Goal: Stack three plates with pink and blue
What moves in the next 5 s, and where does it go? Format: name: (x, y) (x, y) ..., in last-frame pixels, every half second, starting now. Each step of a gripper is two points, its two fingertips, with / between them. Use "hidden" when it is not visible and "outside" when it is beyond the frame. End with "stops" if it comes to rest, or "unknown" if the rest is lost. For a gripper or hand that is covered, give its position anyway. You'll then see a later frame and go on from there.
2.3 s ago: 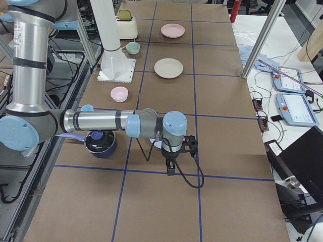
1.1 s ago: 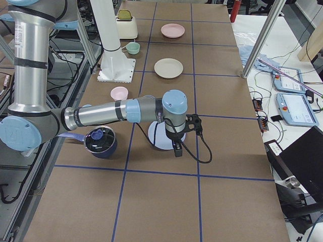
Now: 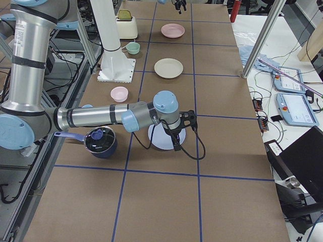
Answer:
pink plate: (173, 31) (173, 31) (173, 31) (173, 33) (173, 37) (173, 41) (171, 50) (169, 59) (167, 63) (167, 65) (168, 66)
robot's left gripper: (185, 13)/(180, 16) (181, 20)/(178, 23) (179, 25)/(177, 27) (178, 28)/(177, 28) (177, 28)/(177, 28) (179, 31)/(179, 31) (178, 48)/(177, 48) (174, 56)/(174, 56) (172, 58)/(172, 59) (173, 59)/(173, 59) (175, 57)/(173, 58)

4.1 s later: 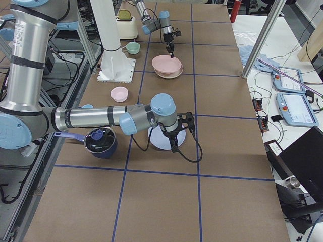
blue plate: (167, 134) (167, 134) (167, 134) (167, 134) (167, 134) (167, 134) (167, 134) (171, 126) (176, 115) (180, 92) (183, 64)
robot's left gripper: (173, 59)/(172, 59) (173, 59)/(173, 59) (177, 55)/(174, 56) (186, 37)/(180, 40) (190, 21)/(183, 24) (190, 19)/(183, 22) (190, 19)/(183, 22) (190, 19)/(183, 22) (191, 16)/(184, 19) (192, 13)/(185, 16) (192, 13)/(185, 16)
robot's right gripper: (173, 133)/(176, 149) (173, 133)/(176, 149) (173, 133)/(176, 150) (169, 134)/(169, 150) (168, 133)/(167, 147) (166, 137)/(165, 149) (165, 143)/(164, 153) (165, 147)/(165, 149) (173, 133)/(173, 134) (189, 101)/(189, 102) (183, 79)/(183, 80)

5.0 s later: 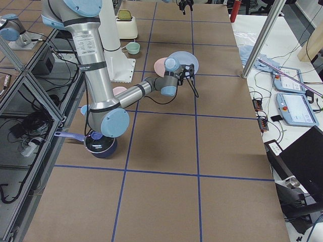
blue plate: (183, 64) (179, 63) (175, 62) (171, 62) (170, 64) (169, 65) stops
robot's left gripper: (192, 13)/(185, 16) (191, 13)/(185, 16) (191, 13)/(185, 17) (191, 13)/(185, 17) (191, 13)/(185, 17) (189, 15)/(183, 18) (187, 14)/(182, 17) (186, 7)/(181, 11) outside/(183, 2) outside outside
robot's right gripper: (183, 79)/(183, 80) (176, 75)/(176, 75) (172, 72)/(172, 73) (170, 72)/(170, 73) (169, 68)/(168, 75) (182, 72)/(180, 82) (199, 97)/(202, 108) (199, 134)/(204, 148) (183, 158)/(187, 175) (176, 164)/(179, 181) (175, 164)/(178, 181)

